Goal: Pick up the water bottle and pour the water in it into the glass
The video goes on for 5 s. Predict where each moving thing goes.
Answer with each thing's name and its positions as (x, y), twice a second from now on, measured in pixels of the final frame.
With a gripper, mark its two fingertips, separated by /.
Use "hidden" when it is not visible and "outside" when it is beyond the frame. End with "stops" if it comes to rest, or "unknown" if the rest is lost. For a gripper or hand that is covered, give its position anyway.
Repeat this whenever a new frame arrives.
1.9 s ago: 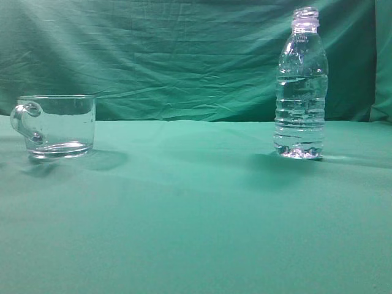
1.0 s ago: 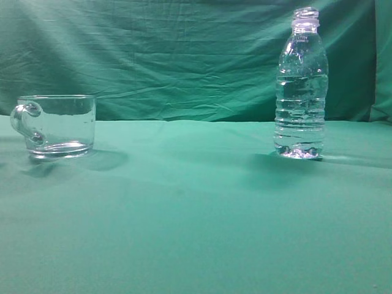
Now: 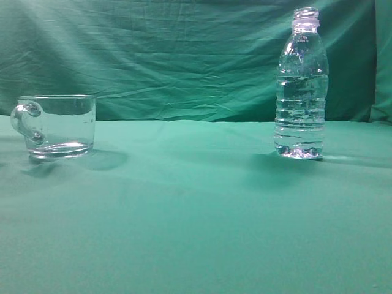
clear plastic water bottle: (301, 85) (301, 85) (301, 85) (301, 85) (302, 85) (302, 85) (301, 82) (286, 47) (214, 39) (162, 54) (123, 77)
robot's right gripper: outside outside outside (311, 54)/(354, 66) (280, 87)/(316, 95) (275, 92)/(301, 97) (278, 93)/(298, 97) (262, 60)/(278, 62) (189, 35)/(206, 32) (138, 68)/(152, 59) (117, 96)/(126, 82)

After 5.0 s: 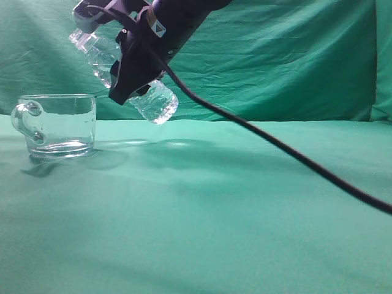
clear plastic water bottle: (124, 77) (120, 78) (124, 79) (128, 79) (131, 79) (133, 78) (133, 78) (133, 78) (132, 78) (131, 67) (216, 50)
robot's right gripper: (117, 95)/(127, 81) (118, 99)/(120, 81) (126, 100)/(122, 81) (131, 99)/(126, 80) (134, 98)/(129, 80) (135, 98)/(131, 79) (135, 98)/(131, 79) (135, 98)/(131, 79) (135, 98)/(131, 79) (120, 87)/(133, 76) outside/(179, 1)

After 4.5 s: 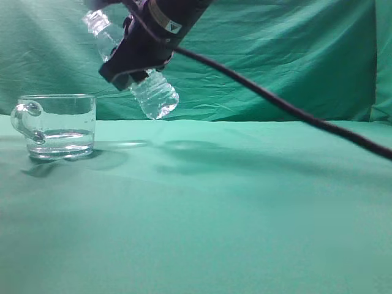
clear plastic water bottle: (130, 66) (220, 49) (309, 32) (352, 24) (335, 26) (308, 41) (297, 67) (298, 81) stops
robot's right gripper: (119, 85)/(133, 75) outside outside (336, 50)/(357, 47) (310, 39)/(329, 38) (281, 44)/(296, 45) (261, 80)/(275, 79) (274, 95)/(289, 95) (265, 71)/(296, 77) outside outside

